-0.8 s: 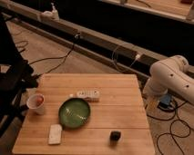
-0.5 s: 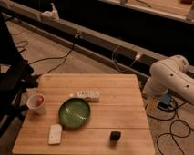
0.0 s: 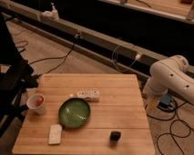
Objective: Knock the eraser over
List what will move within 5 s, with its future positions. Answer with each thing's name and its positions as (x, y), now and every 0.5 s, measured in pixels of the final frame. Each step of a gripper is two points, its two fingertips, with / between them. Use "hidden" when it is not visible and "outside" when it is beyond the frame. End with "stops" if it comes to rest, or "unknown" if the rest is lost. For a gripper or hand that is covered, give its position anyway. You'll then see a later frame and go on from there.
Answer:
black eraser: (115, 136) (115, 136) (115, 136) (115, 136) (115, 136) (115, 136) (115, 136) (115, 136) (114, 136) (105, 137) (97, 136)
robot's right gripper: (149, 110)/(145, 92) (149, 110)/(145, 92) (148, 106)/(146, 96) (147, 101)/(147, 100) (146, 109)/(146, 107) (144, 128)/(143, 127) (143, 136)/(142, 135) (140, 139)/(140, 138) (130, 143)/(129, 141) (114, 136)/(113, 134) (109, 122)/(108, 120)

